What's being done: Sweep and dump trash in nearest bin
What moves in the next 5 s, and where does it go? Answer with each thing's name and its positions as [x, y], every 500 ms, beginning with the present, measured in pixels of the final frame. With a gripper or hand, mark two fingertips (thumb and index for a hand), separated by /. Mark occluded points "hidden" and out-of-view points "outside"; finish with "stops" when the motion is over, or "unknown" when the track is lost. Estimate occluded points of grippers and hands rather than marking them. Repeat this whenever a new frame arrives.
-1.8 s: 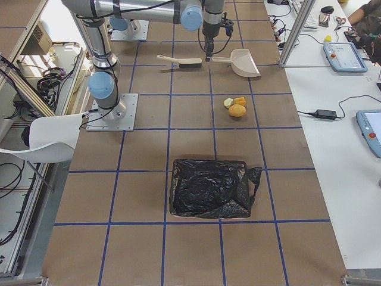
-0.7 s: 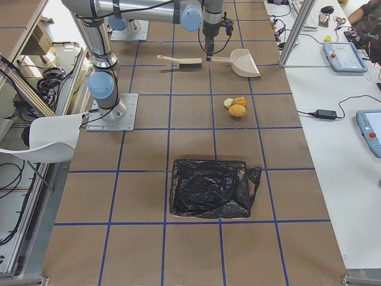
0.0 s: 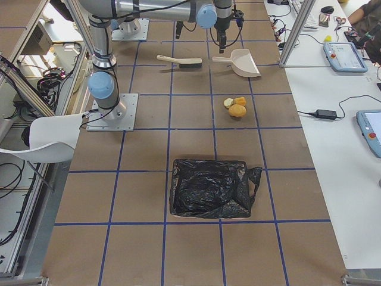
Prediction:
beige hand brush with black bristles: [182, 61] [182, 61] [182, 61] [182, 62] [182, 61] [181, 57] [181, 54] [183, 50] [185, 47] stops
robot's left gripper: [180, 29]/[178, 38] [172, 48]/[170, 58] [168, 54]/[166, 62] [167, 56]/[165, 63] [166, 59]/[166, 61] [166, 57]/[166, 59] [165, 53]/[165, 55] [168, 48]/[168, 50] [169, 46]/[169, 48] stops
robot's right gripper: [219, 42]/[221, 53] [227, 45]/[230, 56] [230, 48]/[233, 59] [225, 52]/[229, 63] [220, 57]/[224, 67] [220, 57]/[224, 67] [220, 58]/[224, 67] [220, 56]/[223, 64] [221, 59]/[223, 62] [223, 58]/[225, 61] [229, 56]/[230, 60]

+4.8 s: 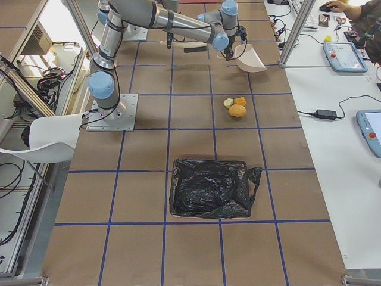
beige hand brush with black bristles: [186, 46] hidden hidden hidden hidden [219, 56] [228, 65] [229, 76] [229, 82] [229, 88] [225, 96]
beige dustpan: [246, 58] [246, 70] [246, 81] [244, 94] [236, 109] [227, 121] [219, 126] [217, 129] [218, 130] stops
robot's left gripper: [170, 46]/[170, 48] [170, 46]/[170, 48] [170, 46]/[170, 48] [172, 46]/[172, 48] [186, 48]/[187, 50] [204, 57]/[204, 59] [210, 63]/[210, 65] [212, 73]/[212, 75] [213, 80]/[213, 83] [212, 86]/[212, 88] [205, 95]/[204, 98]
robot's right gripper: [227, 56]/[228, 60] [231, 59]/[233, 63] [227, 72]/[229, 76] [220, 91]/[223, 96] [210, 112]/[213, 117] [200, 125]/[204, 130] [194, 133]/[199, 137] [194, 137]/[199, 141] [198, 141]/[203, 144] [203, 144]/[209, 147] [206, 143]/[212, 146]

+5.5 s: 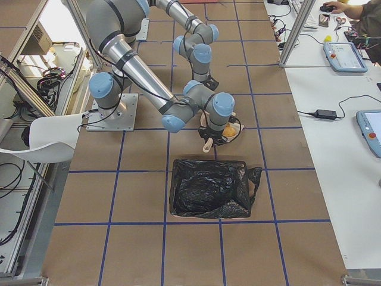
beige hand brush with black bristles: [218, 109] hidden hidden hidden hidden [204, 46] [198, 50] [193, 55] [189, 58] stops
beige dustpan: [222, 129] [225, 129] [229, 128] [235, 128] [242, 128] [242, 132] [231, 144] [219, 156] [208, 167] [197, 173] [186, 180]
orange-brown potato-shaped lump: [229, 131] [231, 130] [234, 129] [240, 129] [246, 130] [245, 136] [230, 151] [216, 166] [203, 179] [193, 185] [183, 191]
pale yellow chunk: hidden hidden hidden hidden hidden hidden hidden hidden [202, 153] [193, 159] [184, 165]
orange-yellow bread chunk: hidden hidden hidden hidden hidden [240, 118] [231, 131] [222, 145] [213, 156] [204, 163] [195, 170]
robot's left gripper: [198, 102]/[196, 105] [195, 100]/[193, 102] [194, 95]/[192, 97] [202, 72]/[200, 75] [198, 48]/[197, 50] [184, 44]/[183, 46] [178, 50]/[178, 52] [174, 55]/[174, 57] [173, 56]/[173, 58] stops
robot's right gripper: [207, 143]/[212, 146] [208, 142]/[214, 145] [213, 139]/[219, 142] [220, 137]/[226, 140] [225, 137]/[231, 140] [223, 147]/[228, 151] [211, 151]/[215, 156] [187, 161]/[190, 168] [161, 177]/[162, 185] [151, 180]/[152, 188] [147, 181]/[148, 190]

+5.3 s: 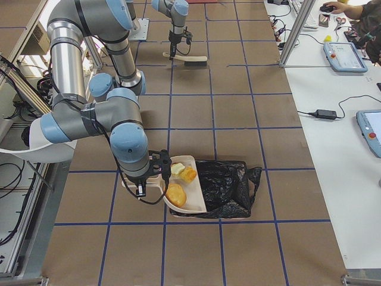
beige dustpan: [179, 185] [175, 186] [173, 188] [175, 190] [176, 192] [180, 195] [191, 199] [200, 202] [209, 205] [215, 204] [220, 200]
orange-brown potato-shaped lump: [176, 195] [190, 193] [202, 191] [211, 188] [220, 185] [226, 183] stops
pale yellow chunk: [177, 169] [176, 170] [175, 172] [175, 174] [175, 176] [178, 178] [189, 181] [196, 185] [202, 190] [207, 192] [211, 192]
orange-yellow bread chunk: [188, 175] [186, 176] [185, 178] [186, 180] [187, 182] [193, 185] [207, 189] [211, 191] [211, 191] [217, 193] [223, 195]
robot's left gripper: [172, 58]/[172, 60] [172, 58]/[172, 60] [171, 58]/[171, 60] [171, 57]/[171, 60] [172, 55]/[172, 61] [180, 47]/[179, 55] [194, 26]/[193, 33] [203, 4]/[202, 9] outside outside outside
robot's right gripper: [143, 181]/[144, 189] [138, 180]/[139, 189] [137, 179]/[137, 188] [133, 180]/[134, 189] [136, 180]/[137, 189] [144, 188]/[145, 197] [155, 195]/[158, 204] [161, 199]/[166, 206] [171, 202]/[179, 207] [180, 201]/[189, 206] [185, 200]/[196, 204]

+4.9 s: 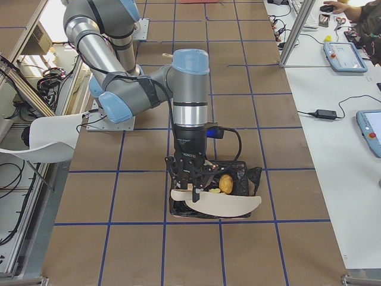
beige dustpan: [220, 203] [223, 185] [226, 167] [230, 149] [238, 128] [246, 106] [250, 89] [252, 74] [249, 68] [244, 64] [240, 59]
human hand: [333, 13]/[324, 3] [333, 13]/[324, 3] [333, 13]/[324, 3] [333, 13]/[324, 3] [334, 13]/[328, 6] [335, 14]/[331, 9] [336, 14]/[333, 10] [337, 14]/[334, 10] [340, 13]/[337, 9] [343, 12]/[341, 9] [347, 11]/[344, 8]
robot's right gripper: [185, 200]/[195, 204] [189, 198]/[199, 202] [190, 186]/[198, 190] [194, 160]/[201, 166] [204, 138]/[208, 144] [218, 111]/[222, 117] [229, 85]/[231, 90] [230, 70]/[232, 75] [227, 59]/[228, 63] [220, 54]/[221, 58] [220, 55]/[221, 58]

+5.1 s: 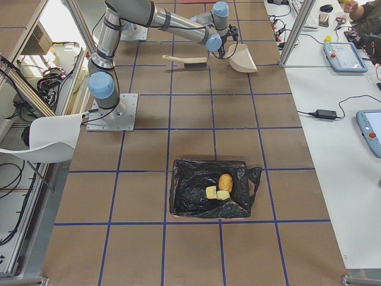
human hand: [347, 11]/[345, 8] [348, 11]/[346, 8] [350, 11]/[348, 7] [364, 12]/[365, 7] [364, 13]/[366, 8] [365, 13]/[367, 9] [364, 14]/[367, 9] [364, 14]/[366, 10] [359, 14]/[360, 9] [352, 14]/[352, 9] [345, 15]/[343, 9]
robot's right gripper: [220, 55]/[221, 58] [219, 54]/[220, 58] [219, 53]/[220, 57] [221, 47]/[224, 57] [231, 42]/[233, 54] [228, 48]/[228, 61] [224, 50]/[223, 63] [223, 51]/[222, 63] [221, 47]/[220, 59] [219, 43]/[219, 55] [217, 43]/[218, 55]

